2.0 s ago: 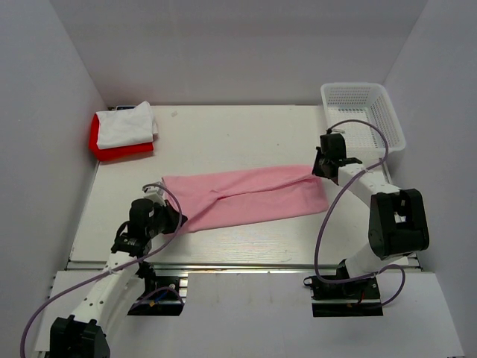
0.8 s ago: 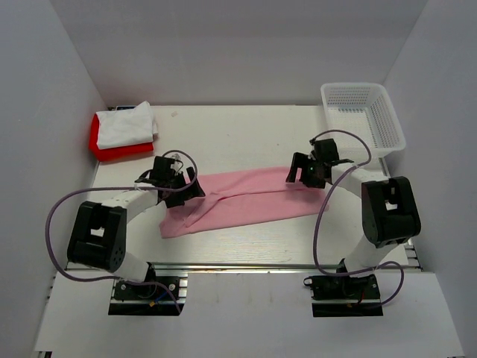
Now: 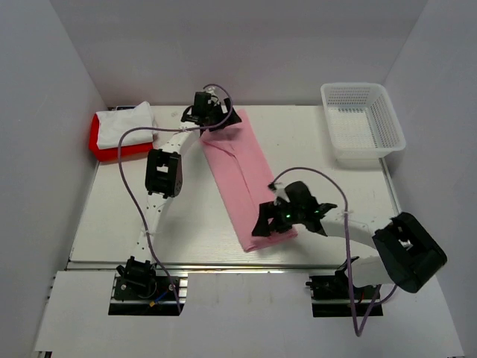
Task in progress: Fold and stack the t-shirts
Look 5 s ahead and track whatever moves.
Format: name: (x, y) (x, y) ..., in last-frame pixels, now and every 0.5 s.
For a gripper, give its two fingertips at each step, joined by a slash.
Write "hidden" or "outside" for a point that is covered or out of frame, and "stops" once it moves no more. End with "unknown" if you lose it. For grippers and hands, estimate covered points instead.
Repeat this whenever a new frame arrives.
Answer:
pink t-shirt: (246, 183) (241, 185) (239, 184) (238, 185) (232, 189) (230, 192) (230, 193) (226, 199) stops
robot's left gripper: (225, 127)/(241, 122) (249, 126)/(263, 122) (236, 111)/(253, 108) (237, 133)/(258, 136) (217, 153)/(238, 156) (213, 156)/(235, 158) (209, 146)/(231, 145) (196, 172)/(218, 171) (194, 169)/(216, 165) (188, 185)/(210, 180) (197, 161)/(219, 157)
robot's right gripper: (252, 234)/(267, 230) (219, 259)/(231, 245) (223, 235)/(240, 220) (281, 195)/(306, 196) (293, 200)/(318, 202) (285, 202)/(309, 201) (279, 203)/(303, 201) (279, 204)/(303, 203) (278, 206)/(302, 204) (277, 207)/(301, 205) (275, 209)/(299, 206)

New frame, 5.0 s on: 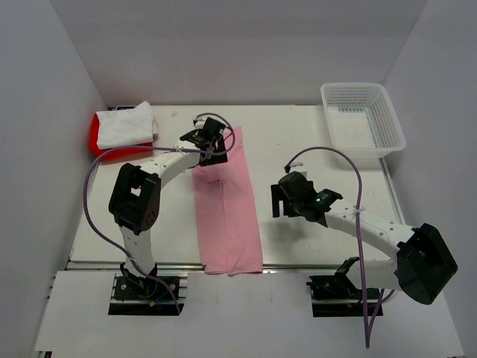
pink t-shirt: (226, 202) (227, 195) (229, 181) (230, 173) (230, 173) (230, 173) (230, 173) (230, 173) (231, 162) (231, 152) (230, 149)
robot's left gripper: (196, 164)/(218, 161) (209, 165)/(230, 164) (222, 139)/(242, 141) (223, 123)/(244, 125) (185, 195)/(209, 191) (189, 229)/(206, 226) (197, 235)/(206, 233) (204, 232)/(204, 232) (208, 210)/(208, 210) (208, 169)/(208, 169) (207, 155)/(207, 155)
robot's right gripper: (275, 209)/(299, 206) (274, 209)/(298, 207) (274, 210)/(297, 208) (266, 209)/(288, 206) (244, 226)/(263, 223) (241, 232)/(257, 232) (246, 235)/(252, 236) (250, 236)/(250, 236) (244, 216)/(244, 216) (253, 175)/(253, 175) (255, 160)/(255, 160)

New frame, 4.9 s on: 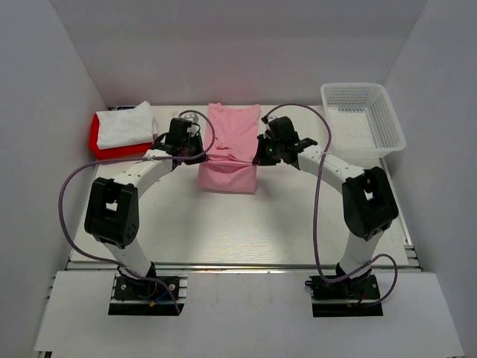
pink t-shirt: (230, 149) (231, 146) (231, 143) (231, 143) (231, 143) (231, 146) (235, 167) (238, 183) (238, 180) (239, 174) (239, 164)
robot's left gripper: (207, 158)/(207, 158) (208, 148)/(208, 148) (199, 142)/(216, 137) (192, 154)/(211, 150) (194, 176)/(210, 172) (205, 176)/(205, 176) (208, 206)/(208, 206) (210, 203)/(210, 203) (210, 187)/(210, 187) (209, 173)/(209, 173) (212, 149)/(212, 149)
robot's right gripper: (254, 162)/(254, 162) (256, 148)/(256, 148) (248, 142)/(260, 140) (250, 154)/(267, 151) (246, 176)/(261, 176) (249, 177)/(251, 178) (256, 200)/(256, 200) (263, 209)/(263, 209) (264, 193)/(264, 193) (263, 185)/(263, 185) (262, 163)/(262, 163)

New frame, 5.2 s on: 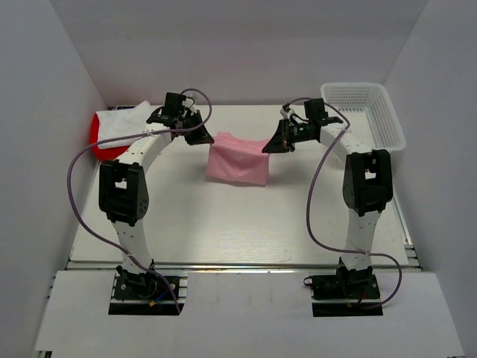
pink t-shirt: (238, 160) (241, 145) (241, 145) (237, 159) (235, 182) (235, 189) (236, 189) (237, 189) (232, 187) (201, 163) (168, 132)
robot's left gripper: (212, 141)/(212, 141) (208, 123)/(224, 115) (221, 134)/(237, 130) (220, 168)/(235, 165) (211, 203)/(228, 202) (197, 179)/(218, 178) (199, 187)/(215, 188) (213, 183)/(216, 183) (210, 179)/(210, 179) (186, 143)/(186, 143) (163, 111)/(163, 111)
robot's right gripper: (263, 151)/(263, 151) (274, 118)/(284, 126) (254, 128)/(268, 131) (246, 162)/(258, 166) (246, 200)/(259, 202) (253, 188)/(268, 185) (260, 186)/(278, 183) (262, 189)/(279, 187) (267, 190)/(285, 188) (273, 187)/(293, 186) (274, 186)/(294, 186)

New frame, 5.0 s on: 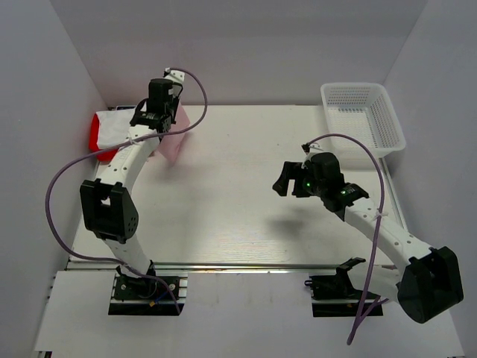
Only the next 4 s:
pink t-shirt: (168, 133) (147, 120) (134, 117) (131, 121) (125, 129) stops
robot's left gripper: (163, 111)/(163, 111) (136, 95)/(136, 95) (114, 98)/(114, 98) (99, 109)/(99, 109) (82, 114)/(99, 113) (84, 115)/(108, 112) (139, 115)/(162, 111) (207, 177)/(228, 180) (207, 186)/(229, 191)
robot's right gripper: (274, 186)/(294, 186) (273, 185)/(293, 186) (270, 182)/(290, 183) (269, 180)/(289, 181) (268, 180)/(289, 182) (267, 181)/(287, 181) (271, 191)/(291, 191) (275, 196)/(295, 195) (274, 202)/(292, 201)

